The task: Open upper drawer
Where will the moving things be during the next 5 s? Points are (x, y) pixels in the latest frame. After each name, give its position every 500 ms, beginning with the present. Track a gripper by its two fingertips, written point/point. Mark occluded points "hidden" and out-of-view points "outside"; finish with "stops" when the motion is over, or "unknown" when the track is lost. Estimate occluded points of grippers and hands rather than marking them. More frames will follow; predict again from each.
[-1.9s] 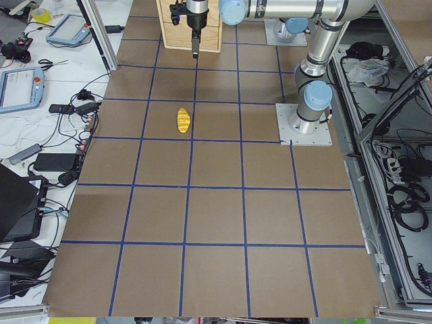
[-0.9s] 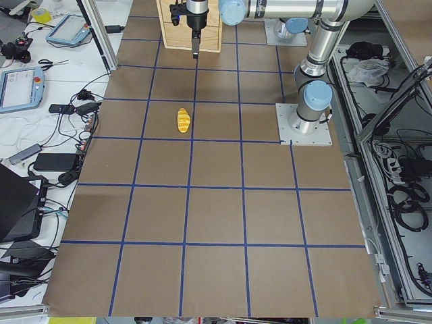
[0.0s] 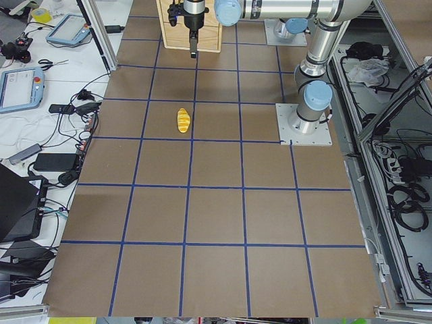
robot gripper: (193, 58)/(194, 52) (190, 47)/(191, 42) (188, 37)/(189, 32) (188, 33)/(189, 28) (188, 31)/(189, 26) (189, 28)/(190, 23) stops

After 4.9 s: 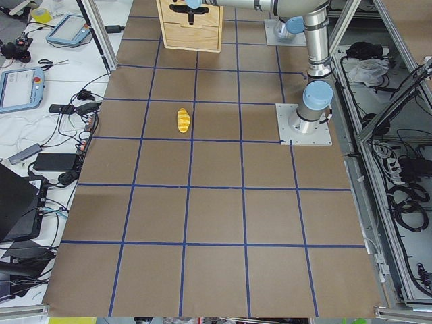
wooden drawer with black handle: (190, 10) (190, 10) (190, 11) (189, 11) (189, 12) (189, 13) (189, 14) (188, 16) (188, 17) stops
robot gripper: (191, 25)/(191, 24) (190, 26)/(191, 24) (190, 28)/(190, 24) (189, 29)/(189, 25) (188, 29)/(189, 27) (188, 30)/(188, 28) (187, 31)/(187, 30) (186, 33)/(186, 32) (184, 36)/(184, 34) (183, 38)/(183, 36) (181, 40)/(182, 39)

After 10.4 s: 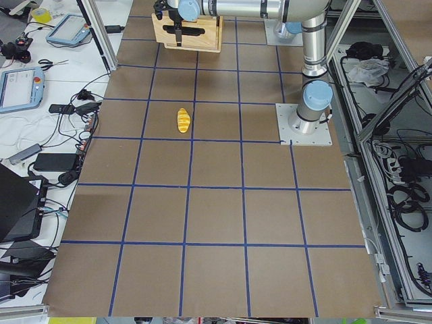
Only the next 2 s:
robot gripper: (179, 47)/(180, 43) (181, 42)/(182, 37) (182, 51)/(182, 45) (182, 60)/(182, 54) (188, 61)/(189, 55)

